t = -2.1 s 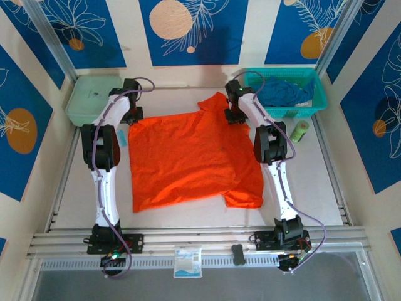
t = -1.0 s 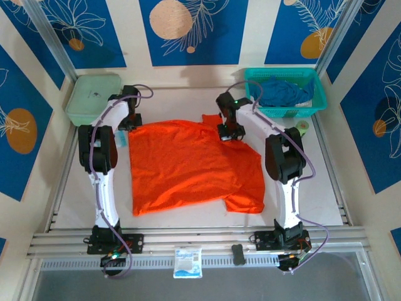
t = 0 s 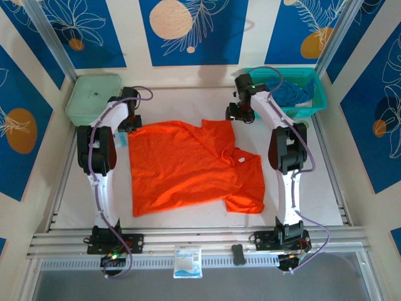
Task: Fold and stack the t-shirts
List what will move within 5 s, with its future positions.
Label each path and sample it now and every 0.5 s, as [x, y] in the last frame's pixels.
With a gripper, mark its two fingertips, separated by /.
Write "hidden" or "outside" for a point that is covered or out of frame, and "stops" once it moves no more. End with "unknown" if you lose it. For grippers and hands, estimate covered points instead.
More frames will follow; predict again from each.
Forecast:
orange t-shirt: [193, 165] [193, 165] [193, 165] [193, 165] [193, 161] [195, 143] [206, 127] [189, 152] [183, 167] [185, 158] [192, 142]
robot's left gripper: [131, 130]/[131, 130] [131, 130]/[131, 130] [131, 130]/[131, 130] [131, 132]/[131, 132] [134, 132]/[134, 132] [126, 102]/[127, 102] [94, 90]/[94, 90] [54, 109]/[55, 109] [57, 107]/[58, 107] [116, 104]/[116, 104] [137, 101]/[137, 101]
robot's right gripper: [230, 120]/[241, 120] [226, 123]/[235, 123] [229, 123]/[234, 123] [232, 124]/[233, 124] [231, 122]/[231, 122] [246, 86]/[246, 86] [285, 80]/[285, 80] [323, 103]/[323, 103] [314, 101]/[314, 101] [251, 87]/[251, 87] [236, 85]/[236, 85]

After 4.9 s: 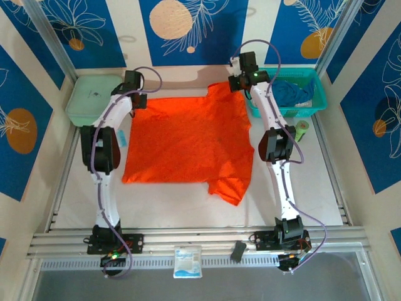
orange t-shirt: [192, 142] [192, 143] [192, 145] [192, 149] stops
robot's left gripper: [136, 102]/[136, 102] [137, 101]/[137, 101] [134, 105]/[134, 105] [132, 112]/[132, 112] [131, 124]/[134, 124] [117, 110]/[137, 112] [116, 118]/[139, 119] [114, 132]/[137, 132] [110, 137]/[133, 136] [110, 170]/[125, 165] [118, 185]/[129, 179]
robot's right gripper: [236, 82]/[236, 82] [236, 92]/[236, 92] [238, 100]/[238, 100] [239, 112]/[239, 112] [238, 131]/[239, 131] [235, 129]/[244, 128] [221, 116]/[221, 116] [217, 134]/[217, 134] [213, 137]/[213, 137] [228, 122]/[228, 122] [240, 135]/[240, 135]

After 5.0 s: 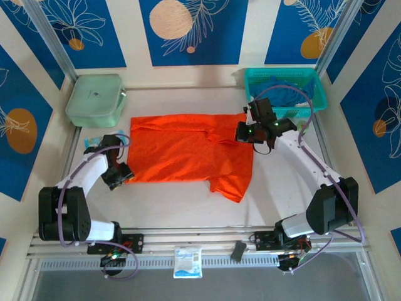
orange t-shirt: [192, 151] [192, 151] [189, 153] [187, 154] [188, 154] [189, 154] [189, 154] [189, 154] [189, 154] [196, 162] [194, 159]
robot's left gripper: [118, 185]/[128, 179] [121, 187]/[130, 182] [124, 186]/[127, 184] [125, 185]/[125, 184] [127, 173]/[128, 173] [127, 171]/[127, 171] [126, 170]/[127, 170] [127, 170]/[127, 170] [127, 171]/[128, 171] [129, 180]/[129, 180] [126, 180]/[127, 180]
robot's right gripper: [240, 135]/[240, 135] [241, 134]/[241, 134] [240, 135]/[240, 135] [246, 123]/[255, 122] [232, 166]/[238, 151] [237, 210]/[233, 198] [236, 209]/[232, 199] [235, 205]/[233, 200] [236, 196]/[236, 196] [245, 200]/[245, 200] [245, 176]/[245, 176]

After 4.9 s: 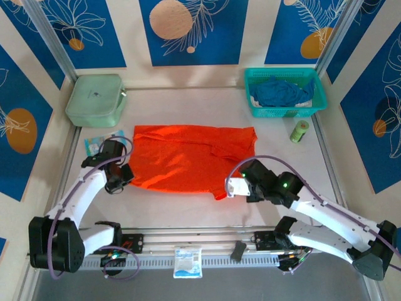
orange t-shirt: [195, 161] [193, 153] [193, 152] [193, 151] [192, 150] [192, 150] [192, 150] [191, 150] [189, 148] [187, 146] [187, 145]
robot's left gripper: [126, 182]/[127, 182] [129, 170]/[130, 170] [130, 163]/[130, 163] [127, 164]/[130, 162] [118, 166]/[134, 158] [113, 155]/[131, 147] [138, 159]/[154, 156] [137, 163]/[151, 161] [136, 161]/[149, 160] [135, 160]/[149, 159] [136, 147]/[155, 147]
robot's right gripper: [246, 183]/[246, 183] [244, 154]/[244, 154] [243, 143]/[243, 143] [239, 138]/[239, 138] [233, 136]/[235, 131] [241, 128]/[252, 121] [245, 152]/[257, 151] [245, 155]/[247, 155] [245, 151]/[245, 151] [240, 146]/[240, 146] [247, 130]/[257, 130]

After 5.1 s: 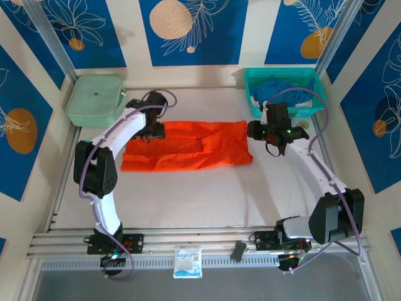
orange t-shirt: [187, 145] [186, 145] [183, 148] [183, 155] [189, 160] [189, 162] [189, 160] [191, 158] stops
light blue plastic packet: [105, 143] [105, 143] [102, 146] [98, 150] stops
robot's left gripper: [137, 137]/[156, 137] [147, 128]/[157, 128] [138, 142]/[148, 143] [147, 162]/[158, 162] [154, 184]/[173, 181] [156, 183]/[156, 183] [154, 194]/[154, 194] [158, 201]/[158, 201] [160, 193]/[170, 183] [147, 144]/[170, 142] [159, 123]/[178, 143]
robot's right gripper: [251, 129]/[259, 130] [243, 159]/[243, 159] [236, 156]/[236, 156] [237, 133]/[237, 133] [226, 120]/[226, 120] [228, 122]/[228, 122] [215, 141]/[215, 141] [214, 130]/[214, 130] [211, 128]/[213, 128] [220, 102]/[228, 99] [216, 156]/[221, 137]

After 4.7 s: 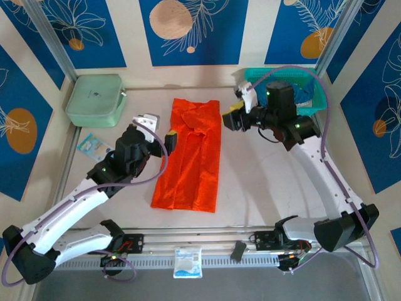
robot's left gripper: [147, 125]/[172, 132] [168, 133]/[175, 157] [169, 169]/[161, 190] [165, 186]/[154, 205] [163, 193]/[152, 209] [161, 202]/[151, 214] [166, 200]/[158, 210] [166, 202]/[158, 211] [167, 200]/[159, 209] [165, 202]/[163, 205] [166, 201]/[166, 202]
robot's right gripper: [222, 116]/[230, 108] [220, 176]/[218, 157] [223, 208]/[213, 194] [219, 214]/[211, 204] [215, 212]/[211, 206] [219, 202]/[219, 202] stops

